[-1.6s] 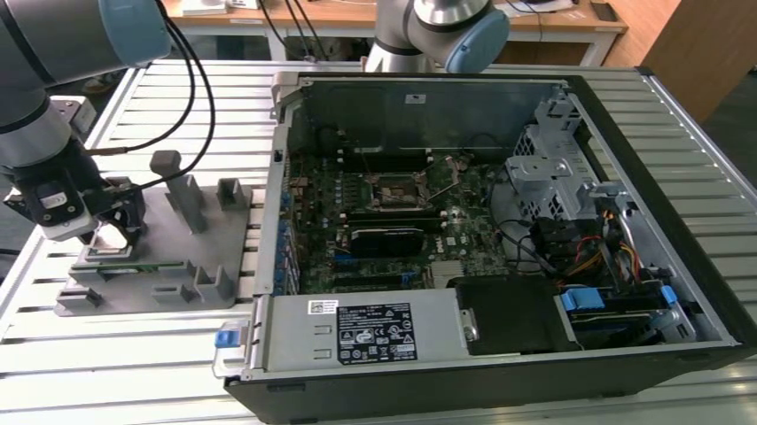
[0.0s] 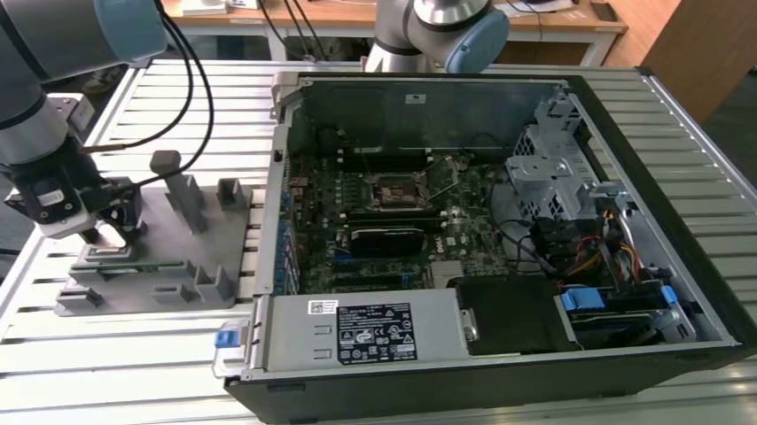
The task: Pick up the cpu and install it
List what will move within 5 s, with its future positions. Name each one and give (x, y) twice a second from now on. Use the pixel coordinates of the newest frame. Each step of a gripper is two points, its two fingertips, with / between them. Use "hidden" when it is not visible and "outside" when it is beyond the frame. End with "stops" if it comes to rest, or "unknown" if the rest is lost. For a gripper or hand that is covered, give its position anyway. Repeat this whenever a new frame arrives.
silver square CPU: (111, 236) (109, 234) (107, 232) (104, 229) (102, 227) (101, 226) (99, 224) (97, 223) (96, 222) stops
gripper: (129, 244)/(96, 245) (128, 242)/(95, 243) (126, 240)/(92, 241) (124, 237)/(90, 238) (123, 235)/(89, 236) (122, 234)/(87, 235) (121, 233)/(86, 233) (119, 231)/(85, 232) stops

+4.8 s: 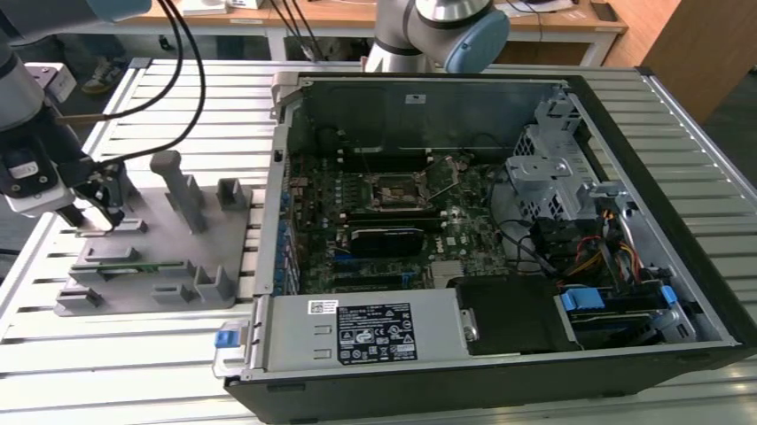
silver square CPU: (93, 220) (93, 218) (91, 216) (90, 215) (88, 213) (87, 211) (85, 208) (83, 206) (81, 204) (79, 202) (77, 199)
gripper: (117, 228)/(82, 228) (116, 226)/(80, 227) (115, 225)/(79, 226) (114, 223)/(78, 224) (112, 221)/(76, 222) (110, 219)/(74, 219) (109, 217)/(72, 217) (107, 215)/(71, 215) (106, 212)/(69, 213) (104, 210)/(66, 210) (102, 207)/(64, 208)

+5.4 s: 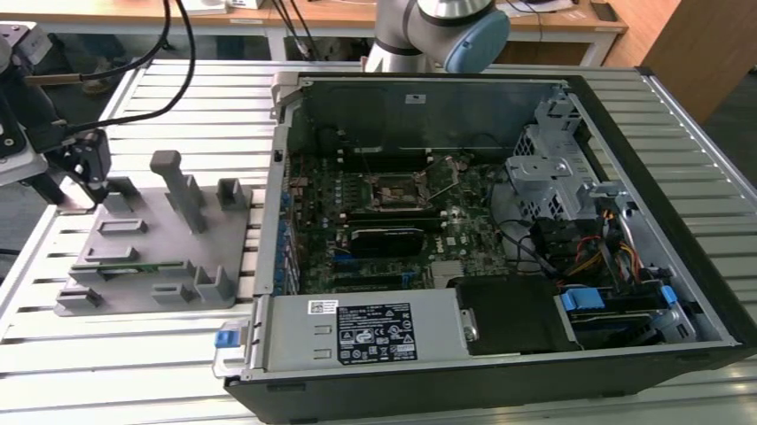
silver square CPU: (76, 197) (73, 195) (71, 193) (69, 190) (66, 188) (64, 185) (62, 183) (60, 180) (57, 177) (53, 174) (50, 172)
gripper: (100, 205)/(63, 206) (99, 203)/(61, 204) (97, 201)/(58, 201) (95, 198)/(56, 199) (93, 196)/(54, 196) (91, 193)/(52, 194) (89, 191)/(50, 191) (87, 188)/(47, 189) (85, 185)/(45, 186) (83, 182)/(42, 183) (81, 179)/(40, 180)

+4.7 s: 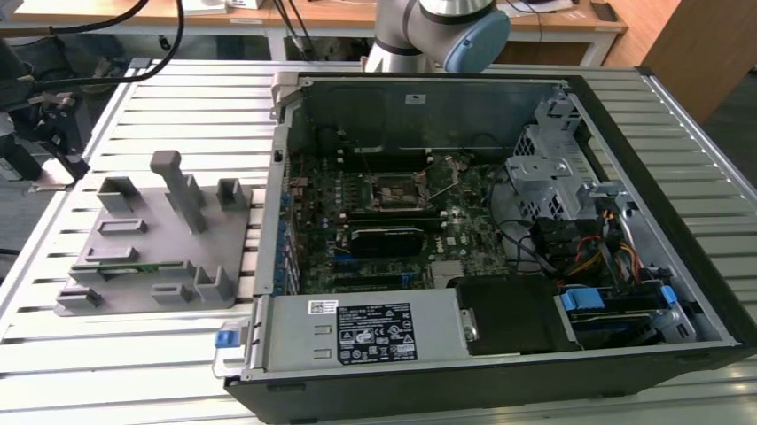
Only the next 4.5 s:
silver square CPU: (52, 174) (49, 171) (46, 167) (43, 163) (40, 160) (37, 156) (33, 151) (29, 147) (25, 143) (22, 141)
gripper: (82, 181)/(41, 182) (80, 178)/(38, 179) (77, 175)/(36, 175) (75, 172)/(33, 172) (72, 168)/(30, 168) (69, 164)/(26, 164) (66, 160)/(23, 160) (63, 155)/(19, 156) (60, 151)/(15, 151) (56, 146)/(11, 146)

